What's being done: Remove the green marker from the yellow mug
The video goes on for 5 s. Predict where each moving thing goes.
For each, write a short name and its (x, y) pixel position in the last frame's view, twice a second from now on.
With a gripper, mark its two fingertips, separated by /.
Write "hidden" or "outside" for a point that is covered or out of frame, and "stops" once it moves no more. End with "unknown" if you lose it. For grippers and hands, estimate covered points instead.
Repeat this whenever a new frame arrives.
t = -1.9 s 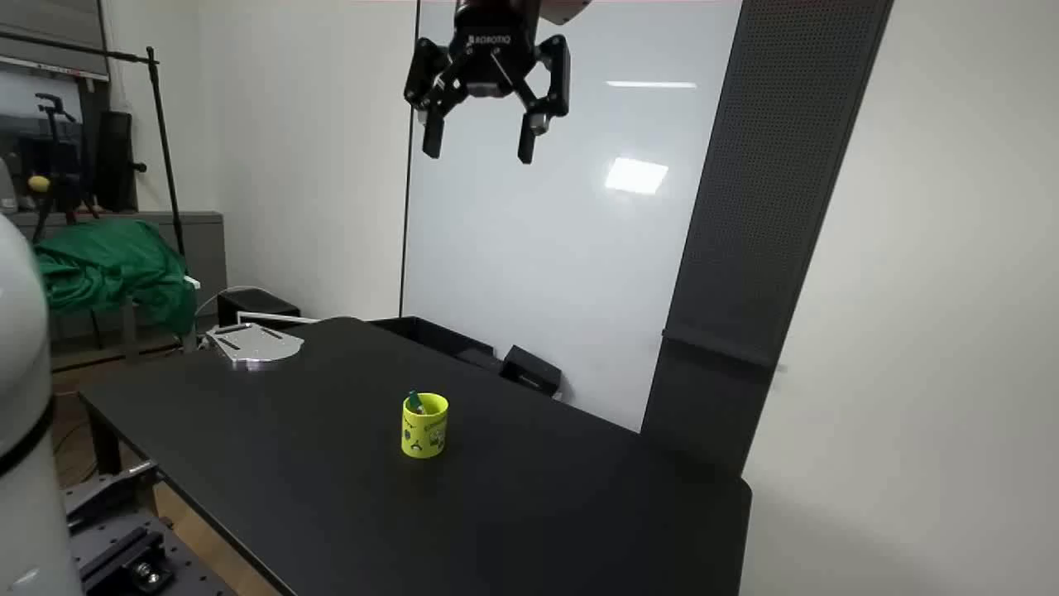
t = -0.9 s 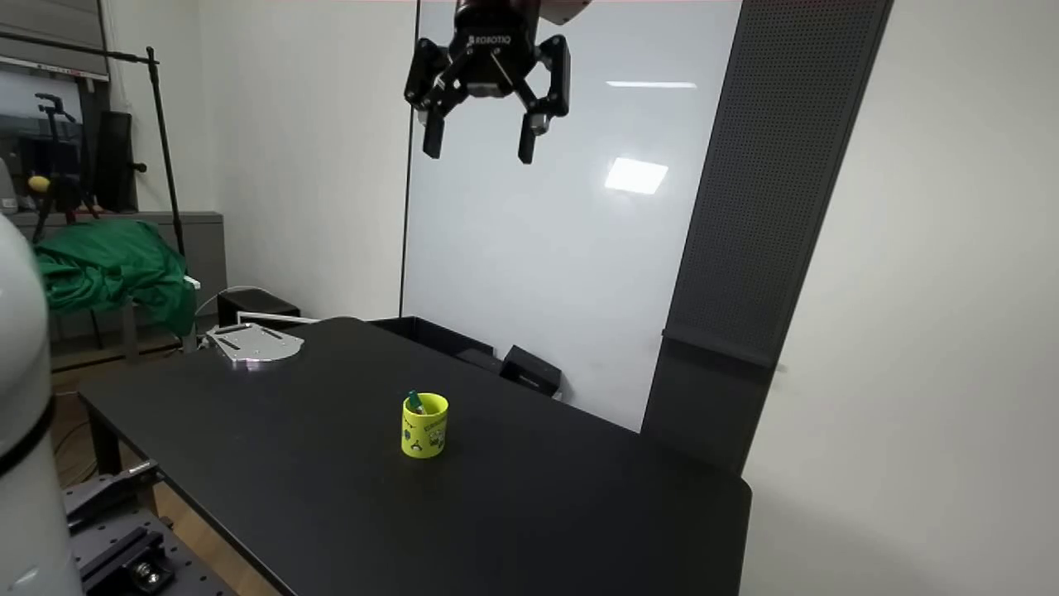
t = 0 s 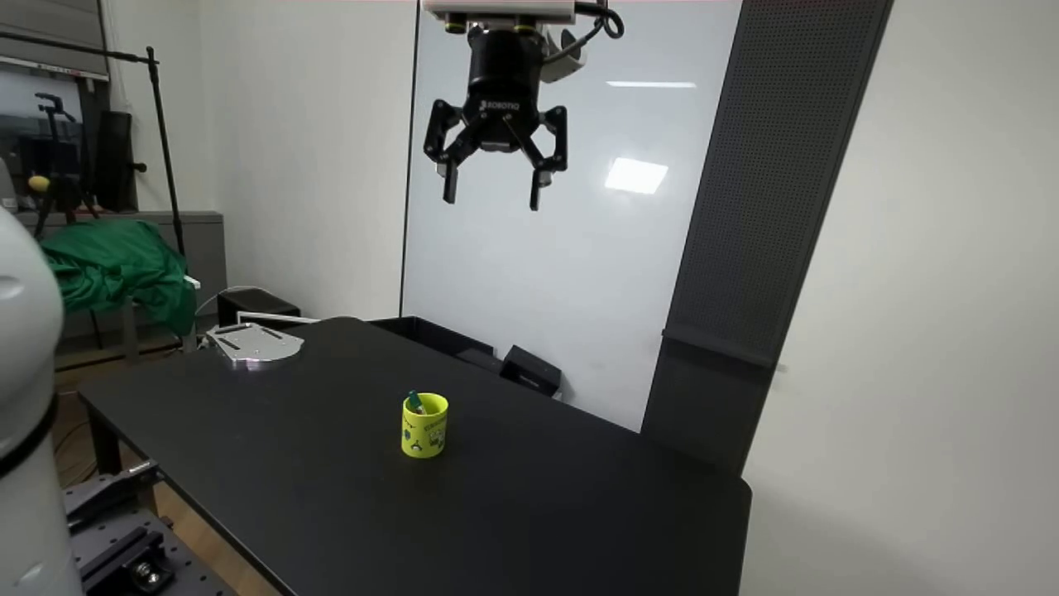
gripper: (532, 208)/(454, 203) (517, 231)/(450, 230) (479, 252)/(421, 256) (446, 273)/(394, 279) (443, 279)/(391, 285) (443, 278)/(391, 284) (446, 284)/(395, 291) (449, 293)/(402, 302) (439, 307)/(395, 316) (436, 326)/(396, 336) (439, 350)/(400, 361)

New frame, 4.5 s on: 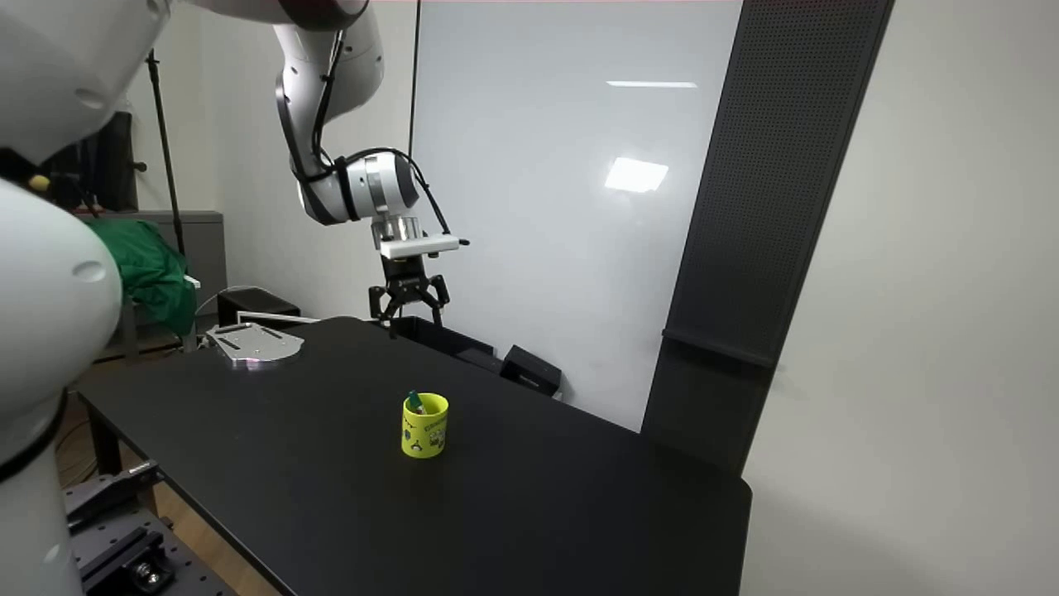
gripper: (437, 327)/(396, 338) (439, 352)/(399, 362) (435, 371)/(396, 382) (432, 376)/(393, 386) (433, 376)/(393, 386) (433, 377)/(393, 386) (432, 378)/(392, 387) (430, 385)/(390, 394) (422, 400)/(395, 406) (415, 404)/(404, 406) (414, 399)/(404, 402)

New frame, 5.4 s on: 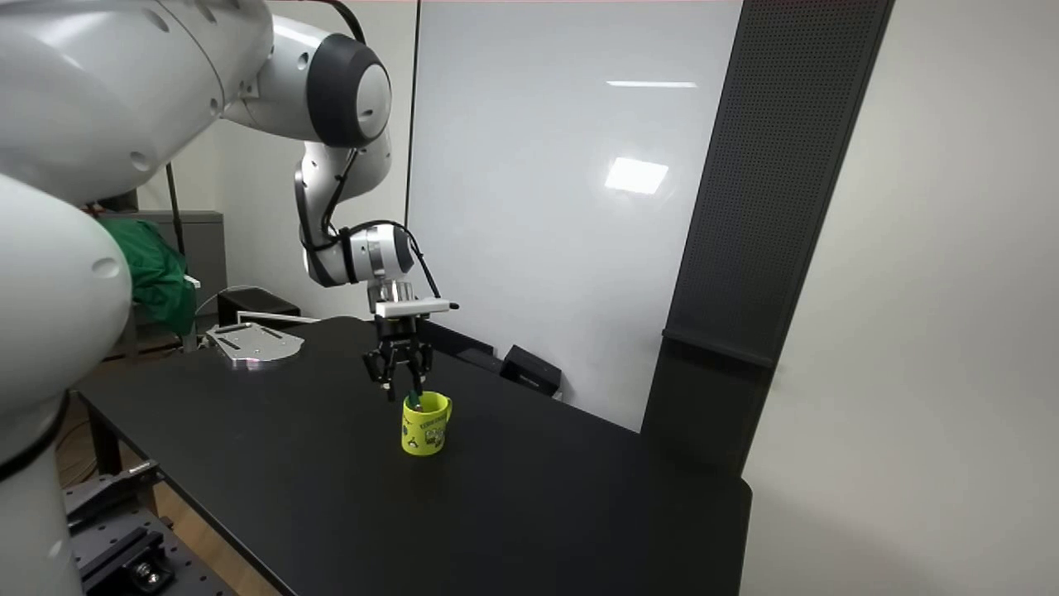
green marker: (420, 419) (416, 417) (415, 406) (415, 393) (415, 381) (406, 391) (396, 404) (386, 439) (380, 466) (387, 471) (390, 469)
gripper: (418, 395)/(394, 400) (412, 396)/(403, 398) (413, 392)/(405, 394) (419, 371)/(411, 373) (414, 359)/(405, 360) (402, 358)/(393, 360) (390, 379)/(382, 381) (381, 415)/(373, 417) (375, 438)/(366, 440) (384, 435)/(357, 441) (395, 412)/(357, 423)

